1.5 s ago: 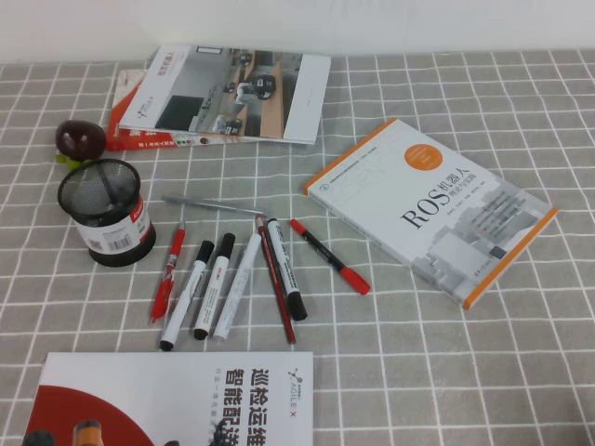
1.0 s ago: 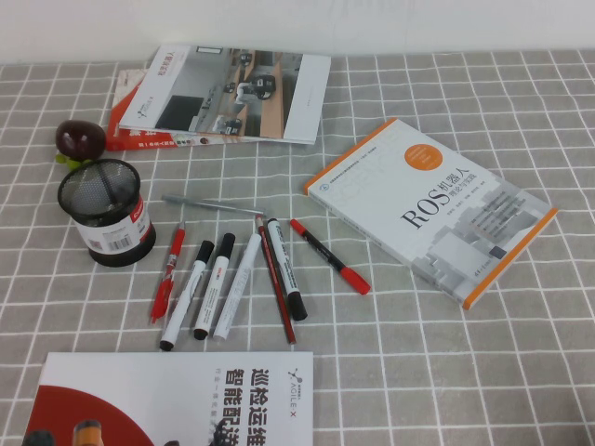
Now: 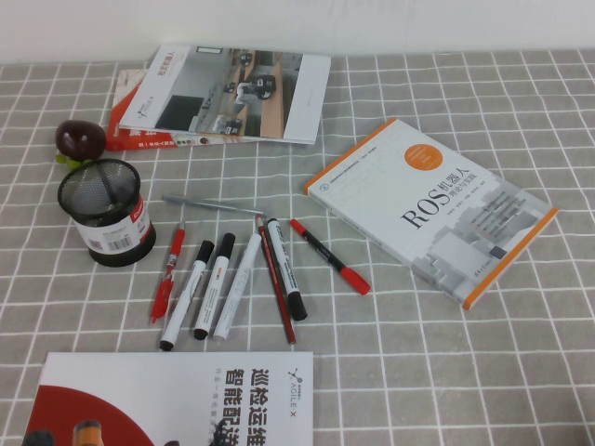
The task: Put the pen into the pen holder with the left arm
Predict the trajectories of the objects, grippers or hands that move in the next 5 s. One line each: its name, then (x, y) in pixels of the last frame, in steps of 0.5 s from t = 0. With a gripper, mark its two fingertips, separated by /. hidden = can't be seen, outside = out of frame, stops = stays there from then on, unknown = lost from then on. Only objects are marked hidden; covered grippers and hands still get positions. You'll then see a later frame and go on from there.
robot's left gripper: outside outside outside outside (36, 212)/(36, 212) (153, 225)/(153, 225) (175, 238)/(175, 238) (191, 252)/(213, 258) (156, 259)/(184, 265) (153, 261)/(181, 268) (154, 226)/(183, 232)

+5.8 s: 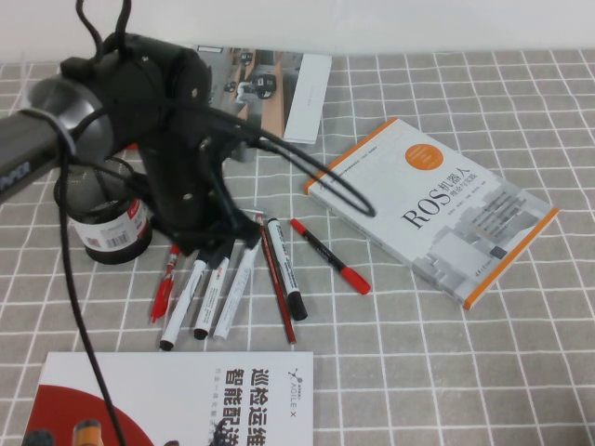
white marker with black cap: (187, 295) (187, 295) (187, 295) (188, 296) (188, 273) (170, 151) (144, 74) (102, 67) (85, 80) (77, 101) (76, 125)
robot's left gripper: (200, 255)/(221, 264) (173, 262)/(193, 271) (188, 282)/(208, 290) (191, 287)/(210, 295) (200, 294)/(208, 297) (197, 172)/(207, 176) (150, 57)/(162, 62) (65, 12)/(78, 14) (95, 75)/(106, 76) (63, 78)/(75, 78) (71, 110)/(82, 109)

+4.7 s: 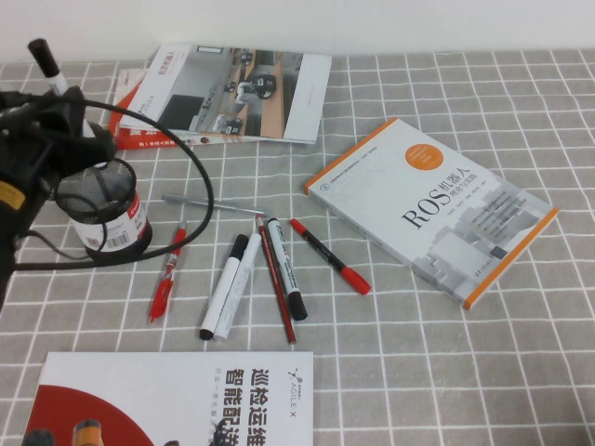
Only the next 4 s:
white marker with black cap: (72, 107) (79, 138) (87, 169) (90, 183) (89, 186) (88, 189) stops
robot's left gripper: (63, 95)/(74, 94) (83, 127)/(93, 127) (89, 142)/(100, 143) (58, 115)/(99, 118) outside outside outside outside outside

